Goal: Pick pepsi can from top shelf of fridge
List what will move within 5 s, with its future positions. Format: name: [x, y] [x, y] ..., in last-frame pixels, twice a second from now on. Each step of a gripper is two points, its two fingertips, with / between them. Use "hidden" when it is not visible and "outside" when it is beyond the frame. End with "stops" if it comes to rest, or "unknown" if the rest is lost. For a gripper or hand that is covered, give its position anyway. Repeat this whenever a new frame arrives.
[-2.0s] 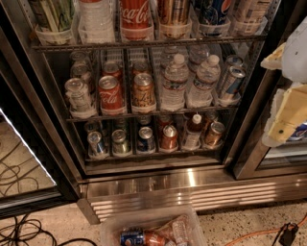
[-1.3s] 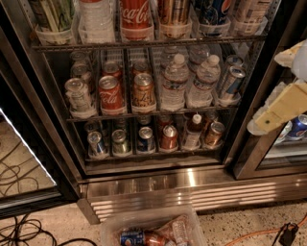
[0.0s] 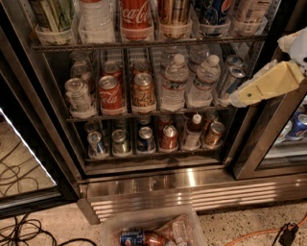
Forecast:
robot gripper with yellow fingers: [233, 100]/[279, 42] [209, 79]/[264, 33] [191, 57]/[251, 27] [174, 52]/[237, 28] [164, 58]/[230, 28] [169, 63]/[242, 29] [171, 65]/[246, 31] [173, 63]/[245, 31] [179, 56]/[239, 31] [184, 49]/[233, 31] [187, 47]/[233, 31]

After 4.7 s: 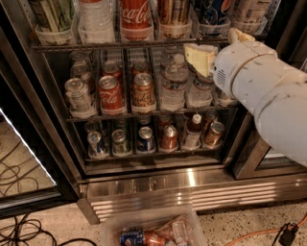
robot gripper with yellow fingers: [186, 47]/[231, 31] [187, 44]/[233, 28] [183, 37]/[230, 19] [182, 30]/[228, 13] [186, 27]/[230, 11] [190, 23]/[233, 9] [192, 21]/[236, 8] [192, 17]/[234, 4] [193, 13]/[234, 2] [193, 10]/[232, 1] [194, 9]/[231, 0]

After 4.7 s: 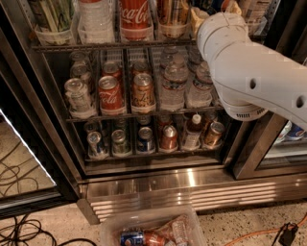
blue Pepsi can: [214, 11] [213, 10] [213, 9] [214, 8] [216, 6] [220, 14] [218, 17] [213, 17] [206, 14] [199, 16] [200, 153]
robot gripper with yellow fingers: [193, 9]/[232, 0] [195, 8]/[230, 0] [196, 7]/[230, 0] [196, 5]/[231, 0] [197, 0]/[234, 0] [200, 11]/[239, 2] [198, 21]/[238, 7] [195, 25]/[231, 9] [189, 18]/[222, 5] [187, 10]/[214, 2] [207, 5]/[218, 0]

